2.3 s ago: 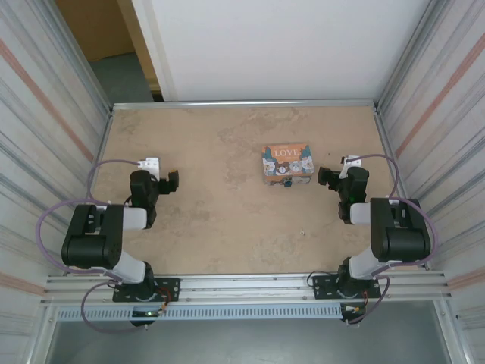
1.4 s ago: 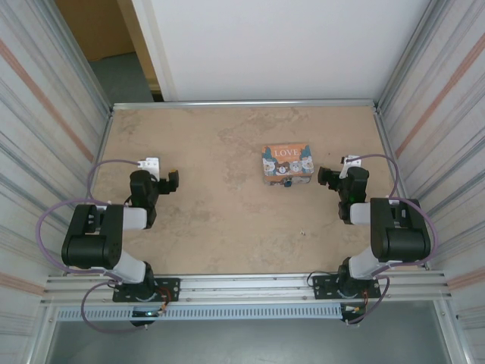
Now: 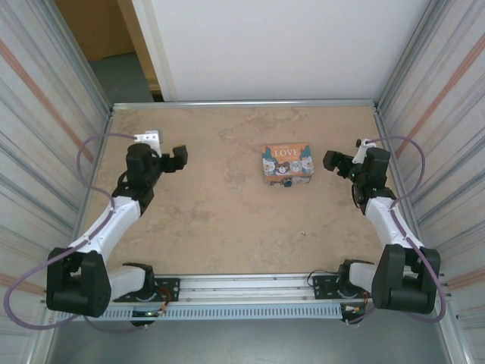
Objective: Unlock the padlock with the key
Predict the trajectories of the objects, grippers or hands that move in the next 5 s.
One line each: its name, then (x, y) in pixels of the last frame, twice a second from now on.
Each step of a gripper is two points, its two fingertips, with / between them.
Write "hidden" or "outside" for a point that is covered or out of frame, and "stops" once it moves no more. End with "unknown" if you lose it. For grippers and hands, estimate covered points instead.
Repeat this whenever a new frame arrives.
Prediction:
orange LOVE box with cartoon bears: (287, 164) (287, 164) (287, 164) (286, 164) (272, 169) (258, 174) (252, 176) stops
small blue padlock: (287, 183) (286, 183) (286, 183) (285, 183) (269, 187) (253, 192) (246, 194) stops
robot's left gripper: (156, 149)/(182, 148) (212, 163)/(235, 162) (247, 168)/(267, 163) (262, 168)/(280, 163) (247, 166)/(265, 159) (230, 169)/(248, 162) (218, 158)/(236, 151) (197, 183)/(217, 178) (192, 203)/(211, 195) stops
robot's right gripper: (329, 154)/(353, 160) (314, 156)/(332, 166) (300, 153)/(316, 163) (295, 155)/(308, 164) (277, 168)/(292, 175) (257, 179)/(274, 184) (274, 167)/(296, 173) (301, 200)/(319, 205) (302, 230)/(315, 232) (299, 234)/(309, 235) (300, 235)/(307, 235)

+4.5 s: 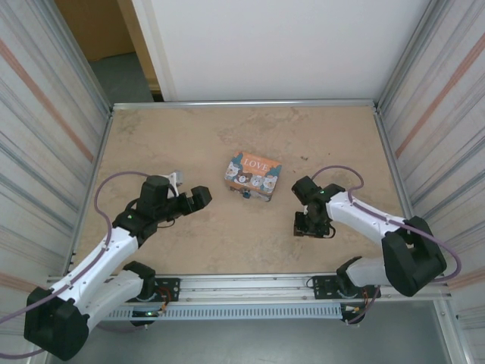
small silver key: hidden hidden hidden hidden hidden hidden hidden hidden (259, 193) (257, 193) (242, 190)
robot's left gripper: (192, 203)/(211, 195) (191, 203)/(210, 195) (189, 204)/(209, 196) (189, 205)/(209, 197) (206, 199)/(220, 193) (242, 178)/(251, 178) (253, 182)/(260, 183) (255, 180)/(257, 180) (252, 178)/(252, 178) (239, 174)/(239, 174) (242, 176)/(242, 176)
robot's right gripper: (299, 234)/(308, 235) (300, 235)/(307, 235) (301, 233)/(303, 233) (300, 230)/(300, 230) (284, 208)/(284, 208) (265, 189)/(266, 189) (260, 188)/(260, 188) (257, 190)/(257, 190) (258, 189)/(263, 188) (263, 186)/(268, 183) (243, 191)/(247, 188)

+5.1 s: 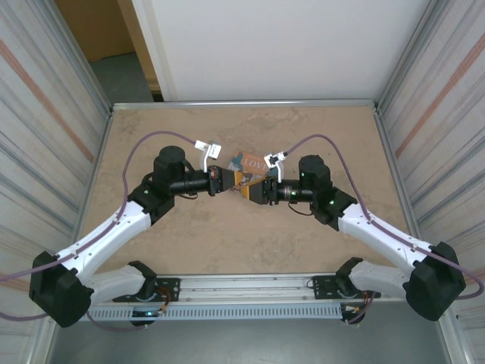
robot's left gripper: (242, 177)/(242, 177) (243, 178)/(243, 178) (244, 178)/(244, 178) (244, 178)/(244, 178) (245, 179)/(245, 179) (244, 179)/(244, 179) (244, 179)/(244, 179) (240, 176)/(244, 179) (210, 185)/(225, 188) (205, 202)/(220, 202) (214, 205)/(226, 204)
robot's right gripper: (242, 190)/(246, 187) (241, 187)/(243, 185) (241, 185)/(241, 185) (243, 185)/(243, 185) (243, 187)/(244, 186) (244, 186)/(245, 184) (243, 185)/(244, 184) (245, 187)/(245, 187) (266, 180)/(266, 180) (265, 178)/(265, 178) (260, 178)/(260, 178)

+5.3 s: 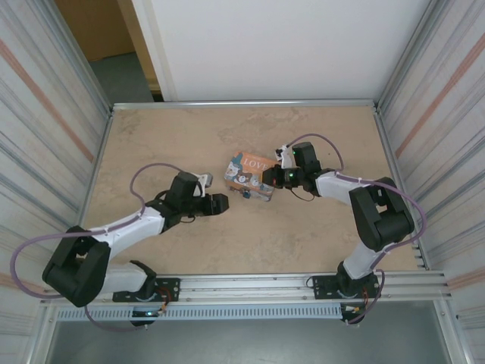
robot's left gripper: (218, 204)/(229, 203) (225, 201)/(236, 200) (231, 197)/(240, 196) (236, 195)/(243, 194) (239, 192)/(244, 191) (241, 194)/(248, 193) (243, 194)/(249, 193) (243, 193)/(250, 192) (245, 193)/(249, 192) (247, 194)/(249, 194) (238, 196)/(246, 194)
robot's right gripper: (259, 179)/(259, 179) (254, 180)/(254, 180) (254, 180)/(254, 180) (254, 180)/(254, 180) (254, 180)/(254, 180) (253, 180)/(253, 180) (253, 180)/(253, 180) (252, 180)/(252, 180) (251, 180)/(252, 180) (260, 182)/(260, 182) (268, 193)/(268, 193)

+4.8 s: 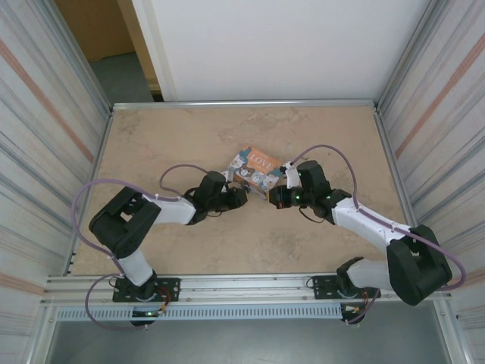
robot's left gripper: (243, 198)/(247, 197) (232, 187)/(243, 185) (239, 188)/(248, 189) (245, 185)/(252, 187) (250, 188)/(256, 189) (250, 188)/(254, 188) (249, 192)/(253, 192) (250, 197)/(253, 196) stops
robot's right gripper: (267, 195)/(267, 195) (261, 183)/(261, 183) (258, 180)/(258, 180) (258, 180)/(258, 180) (258, 181)/(258, 181) (257, 180)/(257, 180) (265, 191)/(265, 191) (266, 215)/(266, 215) (265, 212)/(265, 212) (262, 211)/(262, 211) (260, 207)/(260, 207)

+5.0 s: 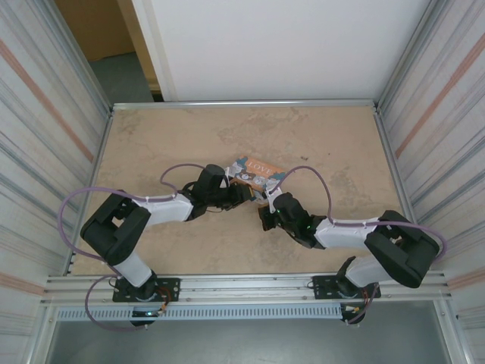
orange LOVE box with cartoon bears: (257, 180) (257, 180) (257, 180) (256, 179) (254, 178) (253, 177) (251, 175) stops
robot's right gripper: (260, 207)/(260, 207) (259, 206)/(259, 206) (259, 205)/(259, 205) (257, 203)/(257, 203) (257, 202)/(257, 202) (257, 199)/(257, 199) stops

